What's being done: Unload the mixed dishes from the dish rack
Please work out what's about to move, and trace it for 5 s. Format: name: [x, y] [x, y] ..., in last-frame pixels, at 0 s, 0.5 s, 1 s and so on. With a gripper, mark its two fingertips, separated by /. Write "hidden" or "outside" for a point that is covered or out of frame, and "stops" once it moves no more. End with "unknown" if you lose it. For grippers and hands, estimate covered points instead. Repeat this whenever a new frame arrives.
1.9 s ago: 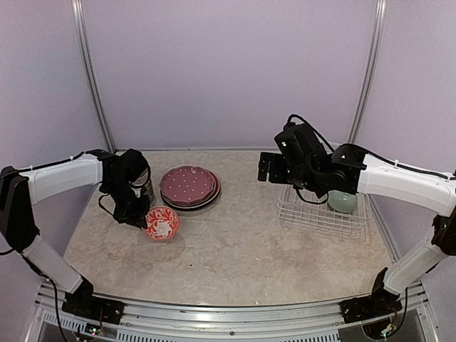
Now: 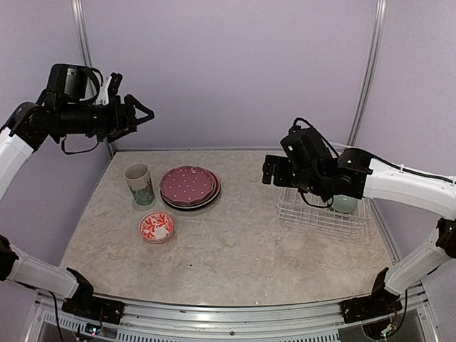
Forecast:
pale green bowl: [342, 199] [342, 199] [342, 199] [342, 199] [339, 200] [335, 201] [333, 204] [335, 205] [334, 205] stops
robot's left gripper: [137, 127]/[153, 116] [164, 147]/[182, 144] [168, 151]/[187, 150] [172, 155]/[191, 154] [173, 156]/[192, 155] [175, 159]/[194, 158] [180, 164]/[199, 164] [185, 170]/[204, 169] [188, 172]/[207, 171] [197, 182]/[217, 179] [198, 183]/[219, 179]
robot's right gripper: [264, 167]/[296, 171] [297, 180]/[327, 184] [339, 174]/[365, 181] [333, 187]/[357, 190] [334, 186]/[350, 188] [331, 189]/[343, 189] [327, 188]/[340, 189] [327, 180]/[340, 183] [323, 184]/[342, 188] [311, 186]/[327, 190] [292, 183]/[309, 189]

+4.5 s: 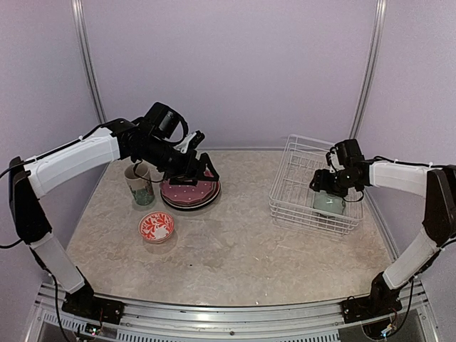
robot's left gripper: [197, 183]/[218, 179] [198, 183]/[218, 179] [198, 184]/[221, 179] [204, 190]/[226, 184] [206, 193]/[229, 186] [207, 193]/[229, 186] [207, 193]/[229, 186] [206, 191]/[229, 184] stops
robot's right gripper: [310, 186]/[326, 190] [292, 183]/[309, 188] [321, 176]/[345, 183] [313, 184]/[336, 191] [300, 179]/[322, 186] [299, 180]/[321, 187] [286, 190]/[306, 197] [301, 174]/[325, 179] [323, 200]/[347, 188] [322, 208]/[341, 190] [325, 211]/[341, 190]

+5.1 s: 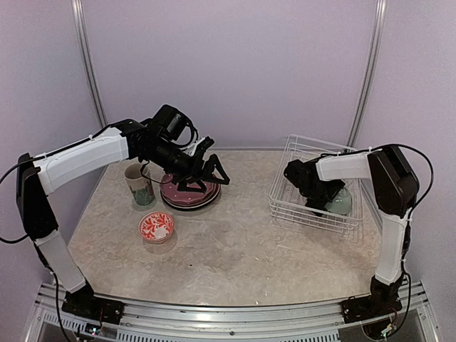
pale green bowl: [338, 202] [338, 201] [336, 197] [331, 190] [327, 187] [324, 182] [323, 172] [321, 164] [304, 159] [272, 154] [250, 164]
robot's left gripper: [206, 190]/[228, 183] [206, 189]/[228, 182] [206, 189]/[228, 182] [206, 189]/[228, 182] [206, 189]/[228, 182] [206, 188]/[228, 181] [219, 175]/[239, 161] [245, 168]/[262, 150] [260, 172]/[274, 152] [256, 183]/[268, 170] [245, 181]/[248, 178]
robot's right gripper: [324, 209]/[340, 188] [326, 207]/[340, 191] [326, 207]/[338, 192] [313, 187]/[331, 178] [319, 180]/[336, 183] [323, 174]/[332, 185] [330, 173]/[335, 184] [332, 164]/[332, 175] [315, 155]/[315, 165] [283, 154]/[283, 164] [262, 162]/[264, 171]

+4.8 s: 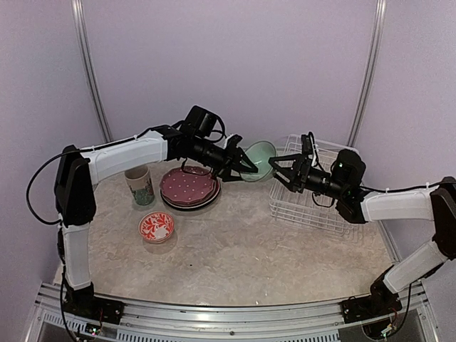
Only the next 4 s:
pale green bowl: [258, 161] [237, 168] [185, 190] [156, 208] [157, 218] [154, 223] stops
robot's left gripper: [250, 178]/[257, 171] [230, 185]/[231, 183] [171, 205]/[173, 203] [142, 220]/[144, 219] [144, 227]/[147, 226] [137, 225]/[149, 219] [111, 191]/[131, 180] [58, 140]/[74, 126] [29, 135]/[39, 122]
robot's right gripper: [270, 161]/[271, 171] [249, 169]/[251, 177] [249, 170]/[259, 180] [261, 165]/[278, 173] [270, 161]/[287, 170] [276, 166]/[295, 173] [300, 155]/[322, 161] [352, 141]/[364, 139] [357, 142]/[368, 139]

